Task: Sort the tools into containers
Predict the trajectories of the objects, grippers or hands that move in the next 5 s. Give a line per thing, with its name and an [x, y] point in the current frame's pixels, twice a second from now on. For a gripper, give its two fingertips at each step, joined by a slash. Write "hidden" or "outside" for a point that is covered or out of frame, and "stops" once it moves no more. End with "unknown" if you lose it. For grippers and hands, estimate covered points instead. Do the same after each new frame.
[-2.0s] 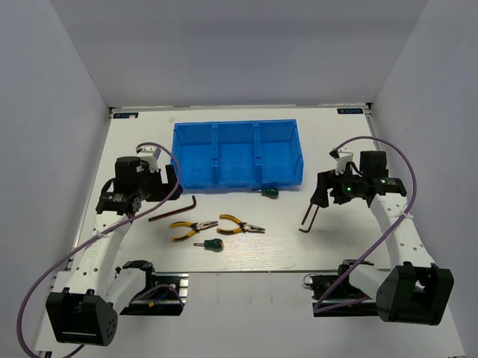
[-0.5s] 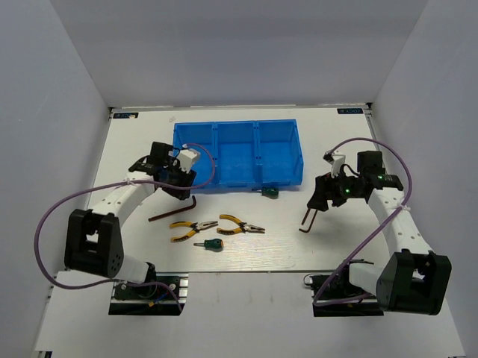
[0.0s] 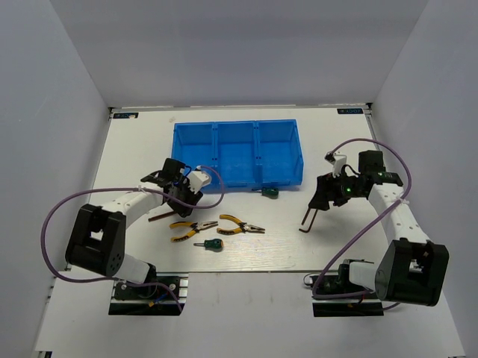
large brown hex key: [174, 211] [174, 211] [170, 216] [172, 199] [188, 164] [196, 159] stops
thin brown hex key: [312, 218] [312, 218] [312, 218] [312, 218] [312, 218] [312, 218] [312, 218] [313, 218] [317, 220] [312, 205] [255, 160]
robot's left gripper: [183, 205]/[190, 213] [187, 203]/[191, 207] [188, 206]/[188, 206] [187, 185]/[187, 185] [199, 130]/[199, 130] [196, 131]/[205, 133] [186, 123]/[203, 126] [176, 155]/[195, 158] [178, 166]/[197, 169] stops
robot's right gripper: [309, 205]/[323, 199] [311, 203]/[325, 198] [313, 201]/[326, 196] [312, 201]/[326, 196] [315, 202]/[324, 198] [324, 205]/[337, 203] [324, 207]/[331, 207] [314, 208]/[321, 209] [318, 208]/[318, 208] [315, 198]/[315, 198] [257, 152]/[257, 152]

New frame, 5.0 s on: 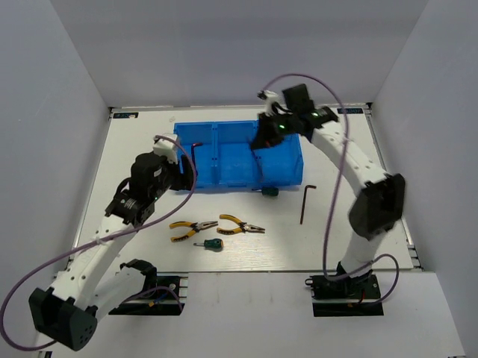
thin brown hex key: [257, 160] [202, 153] [191, 164] stops
medium brown hex key: [305, 203] [305, 203] [305, 203] [305, 203] [305, 203] [305, 203] [305, 203] [304, 203] [298, 201] [262, 180] [219, 156]
robot's left gripper: [179, 168]/[197, 172] [173, 167]/[191, 170] [183, 174]/[198, 176] [192, 179]/[197, 180] [186, 184]/[201, 187] [186, 186]/[201, 188] [189, 185]/[203, 187] [188, 183]/[202, 186] [187, 182]/[201, 185] [183, 181]/[198, 184] [175, 179]/[191, 182]
robot's right gripper: [250, 147]/[250, 147] [195, 137]/[195, 137] [192, 138]/[196, 136] [265, 149]/[265, 149] [307, 205]/[310, 205] [303, 205]/[309, 206] [301, 204]/[306, 204] [306, 203]/[306, 203] [301, 202]/[301, 202] [267, 184]/[267, 184] [216, 154]/[216, 154]

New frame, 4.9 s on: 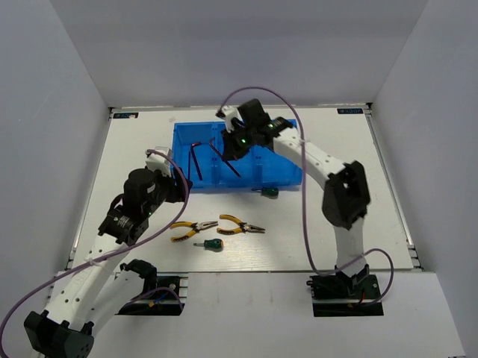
medium brown hex key: [223, 157] [198, 151] [197, 148] [199, 156] [202, 161] stops
yellow-handled combination pliers: [192, 230] [192, 230] [192, 230] [192, 230] [192, 229] [192, 228] [191, 224] [202, 187] [226, 159] [240, 152] [236, 156]
stubby green screwdriver with orange cap: [211, 245] [211, 245] [211, 245] [211, 245] [211, 245] [210, 246] [207, 254] [205, 259] stops
robot's left gripper: [176, 179]/[192, 182] [174, 181]/[190, 183] [172, 194]/[188, 193] [176, 216]/[183, 213] [176, 228]/[186, 219] [181, 223]/[187, 216] [184, 221]/[186, 220] [197, 175]/[199, 173] [232, 117]/[235, 117] [239, 123]/[249, 123] [184, 127]/[205, 125]
robot's right gripper: [224, 159]/[224, 159] [198, 151]/[198, 151] [196, 149]/[198, 149] [199, 141]/[206, 139] [255, 156]/[262, 155] [278, 163]/[285, 162] [281, 167]/[290, 165] [282, 182]/[282, 182] [284, 196]/[285, 195] [267, 210]/[270, 204] [243, 217]/[246, 210]

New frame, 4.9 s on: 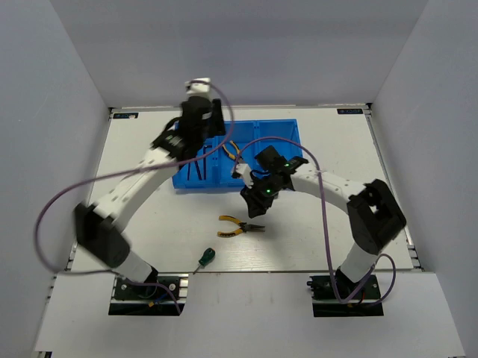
yellow-handled needle-nose pliers: [240, 227] [240, 227] [236, 197] [231, 168] [237, 154] [242, 156] stops
stubby green screwdriver with orange cap: [205, 259] [205, 259] [205, 259] [205, 259] [205, 259] [205, 259] [209, 256] [234, 234] hidden hidden [276, 141]
robot's left gripper: [202, 122]/[221, 120] [177, 186]/[197, 187] [185, 203]/[201, 207] [193, 221]/[207, 225] [199, 236]/[218, 242] [202, 242]/[221, 250] [200, 252]/[213, 259] [232, 227]/[241, 232] [270, 155]/[280, 158] [266, 138]/[285, 142] [222, 128]/[249, 130]
robot's right gripper: [249, 216]/[252, 210] [229, 224]/[233, 216] [227, 218]/[227, 218] [226, 163]/[227, 162] [234, 129]/[235, 129] [241, 129]/[252, 126] [282, 119]/[293, 121] [304, 141]/[304, 141] [316, 171]/[316, 171] [301, 203]/[310, 191] [284, 203]/[286, 185]

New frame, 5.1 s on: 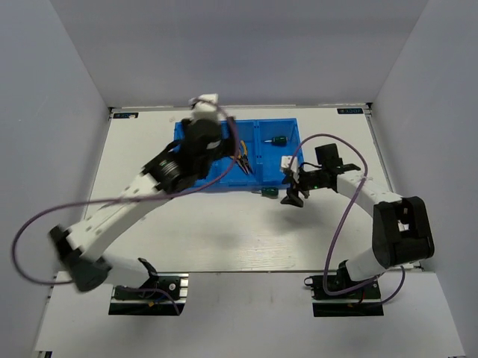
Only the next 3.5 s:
stubby green screwdriver: [267, 192] [267, 192] [267, 193] [266, 197] [263, 201] [265, 178] [274, 147] [272, 162]
robot's left gripper: [207, 137]/[235, 136] [176, 182]/[203, 177] [172, 183]/[198, 178] [171, 183]/[198, 177] [171, 182]/[198, 175] [170, 182]/[197, 176] [178, 181]/[205, 176] [190, 187]/[216, 185]
robot's right gripper: [280, 201]/[282, 183] [269, 199]/[268, 183] [268, 200]/[267, 188] [272, 200]/[270, 191] [269, 210]/[267, 201] [269, 189]/[270, 179] [280, 152]/[285, 145] [272, 166]/[281, 154]

